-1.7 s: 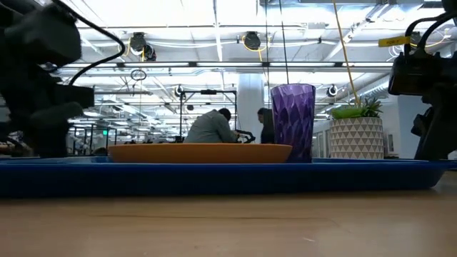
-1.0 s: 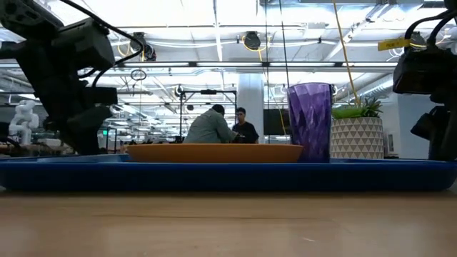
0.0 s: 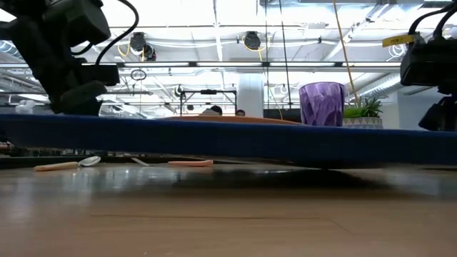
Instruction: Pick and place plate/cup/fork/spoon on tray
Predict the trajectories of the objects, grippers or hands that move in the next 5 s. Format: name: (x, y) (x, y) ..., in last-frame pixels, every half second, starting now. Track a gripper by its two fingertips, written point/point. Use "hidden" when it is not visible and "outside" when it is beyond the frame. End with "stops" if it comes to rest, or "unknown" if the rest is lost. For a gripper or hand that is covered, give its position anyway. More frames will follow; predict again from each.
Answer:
blue tray: (232, 143) (234, 157) (237, 172) stops
orange plate: (225, 129) (229, 141) (232, 153) stops
robot's left gripper: (105, 143)/(107, 143) (100, 162)/(101, 163) (108, 146)/(109, 147) (119, 111)/(120, 111) (135, 53)/(135, 51) (139, 33)/(139, 30) (109, 93)/(112, 91) (85, 112)/(88, 112) (60, 134)/(65, 135) (60, 141)/(76, 144) (61, 167)/(78, 170)
robot's right gripper: (448, 138)/(437, 148) (450, 162)/(442, 171) (453, 154)/(441, 163) (418, 140)/(408, 146) (434, 91)/(415, 104) (402, 52)/(386, 66) (362, 23)/(354, 33) (374, 17)/(362, 30) (387, 42)/(373, 52) stops

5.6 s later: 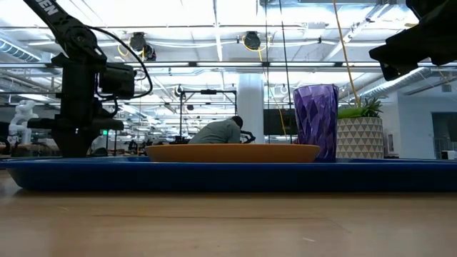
orange plate: (233, 156) (233, 156) (233, 156) (233, 156) (233, 156) (243, 156) (250, 156) (255, 156) stops
spoon with orange handle: hidden (86, 151) (94, 140) (111, 125) (119, 137) (143, 166) (148, 165) stops
robot's left gripper: (70, 170)/(73, 171) (85, 156)/(89, 157) (90, 150)/(94, 150) (111, 126)/(116, 124) (121, 139)/(127, 138) (137, 172)/(144, 170) (135, 168)/(159, 160) (145, 122)/(162, 114) (161, 111)/(162, 111) (161, 137)/(159, 139) (163, 152)/(160, 153)
robot's right gripper: (387, 42)/(372, 52) (387, 45)/(373, 55) (389, 53)/(375, 63) (432, 56)/(409, 70) outside/(446, 78) outside outside outside outside outside/(434, 75) (448, 61)/(423, 77)

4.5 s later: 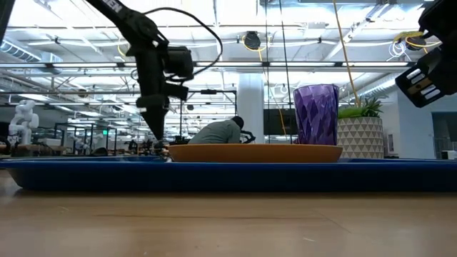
fork with orange handle: hidden hidden hidden hidden hidden hidden hidden (170, 105) (143, 109) (112, 134) (115, 147)
robot's left gripper: (161, 137)/(159, 139) (163, 152)/(160, 153) (168, 156)/(166, 158) (169, 161)/(168, 162) (168, 165)/(167, 166) (165, 159)/(164, 159) (172, 127)/(171, 127) (162, 108)/(161, 109) (147, 110)/(145, 110) (119, 135)/(117, 135) (116, 157)/(113, 157)
robot's right gripper: outside/(434, 75) (448, 61)/(423, 77) (443, 63)/(419, 78) (443, 66)/(420, 82) (444, 69)/(420, 85) (443, 70)/(420, 85) (427, 79)/(409, 93) (418, 80)/(402, 93) (397, 85)/(387, 97) (382, 83)/(375, 94) (382, 81)/(375, 93)

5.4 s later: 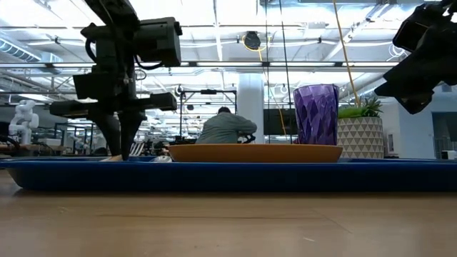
fork with orange handle: (118, 157) (119, 157) (121, 159) (130, 165) stops
robot's left gripper: (122, 160)/(118, 160) (124, 160)/(119, 160) (126, 159)/(120, 160) (133, 159)/(114, 160) (138, 158)/(114, 160) (169, 128)/(155, 133) (176, 72)/(171, 70) (156, 50)/(156, 50) (150, 62)/(150, 62) (146, 82)/(146, 82) (142, 89)/(142, 89)
robot's right gripper: (385, 77)/(377, 90) (384, 77)/(377, 89) (384, 77)/(377, 89) (384, 77)/(377, 89) (385, 77)/(377, 89) (390, 71)/(380, 84) (387, 22)/(374, 37) (392, 22)/(378, 34) (380, 66)/(374, 70) (373, 80)/(373, 80) (369, 81)/(369, 81)

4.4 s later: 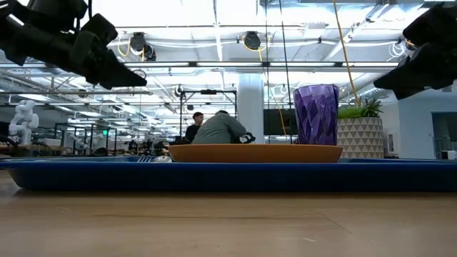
robot's left gripper: (146, 82)/(146, 82) (142, 91)/(142, 91) (143, 83)/(143, 83) (144, 83)/(144, 83) (142, 89)/(142, 89) (139, 98)/(139, 98) stops
robot's right gripper: (376, 83)/(376, 83) (369, 81)/(369, 81) (370, 77)/(369, 77) (345, 78)/(345, 78) (323, 98)/(323, 98) (339, 123)/(322, 124) (340, 139)/(322, 138) (346, 160)/(327, 157) (346, 153)/(325, 151) (329, 140)/(309, 139) (305, 26)/(295, 33)

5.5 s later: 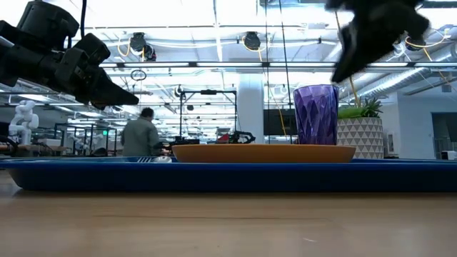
orange plate: (264, 156) (264, 156) (264, 156) (261, 156) (258, 156) stops
robot's left gripper: (138, 100)/(138, 100) (138, 100)/(138, 100) (138, 101)/(138, 101) (138, 102)/(138, 102) (137, 104)/(137, 104) (136, 105)/(136, 105) (136, 105)/(136, 104) (128, 120)/(128, 119) (129, 117)/(129, 117) (128, 116)/(128, 116) (129, 110)/(128, 110)
robot's right gripper: (334, 81)/(331, 80) (359, 142)/(353, 137) (349, 153)/(346, 147) (336, 154)/(334, 148) (341, 158)/(336, 153) (359, 164)/(353, 159) (369, 130)/(361, 130) (418, 146)/(409, 145) outside/(448, 154) outside/(447, 154) (407, 110)/(396, 111)

